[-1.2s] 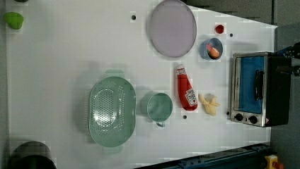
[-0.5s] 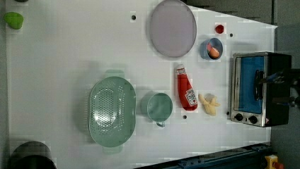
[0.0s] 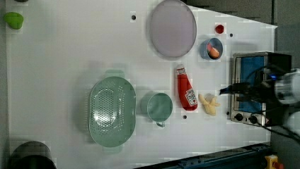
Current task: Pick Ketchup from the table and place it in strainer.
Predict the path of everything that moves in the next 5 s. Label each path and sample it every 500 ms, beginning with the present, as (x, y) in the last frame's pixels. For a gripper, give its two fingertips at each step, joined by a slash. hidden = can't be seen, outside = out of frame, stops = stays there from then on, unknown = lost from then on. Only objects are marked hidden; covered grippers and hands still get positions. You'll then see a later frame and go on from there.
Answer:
red ketchup bottle: (186, 91) (186, 91) (186, 91) (186, 91) (187, 89) (211, 91) (231, 83) (189, 95) (147, 102) (127, 109) (111, 111)
black robot gripper: (220, 91)/(236, 99) (198, 91)/(213, 93) (185, 95)/(199, 94) (177, 97)/(191, 96) (178, 96)/(189, 96) (200, 99)/(213, 98) (219, 94)/(234, 97) (176, 107)/(192, 111) (134, 112)/(147, 116) (113, 117)/(125, 118) (111, 108)/(127, 111)

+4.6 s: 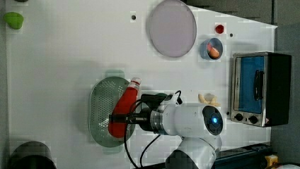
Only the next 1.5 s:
red ketchup bottle: (123, 111) (107, 111) (108, 112) (109, 112)
black robot gripper: (109, 119)/(121, 119) (115, 104)/(132, 108) (191, 85)/(204, 97) (268, 66)/(276, 86)

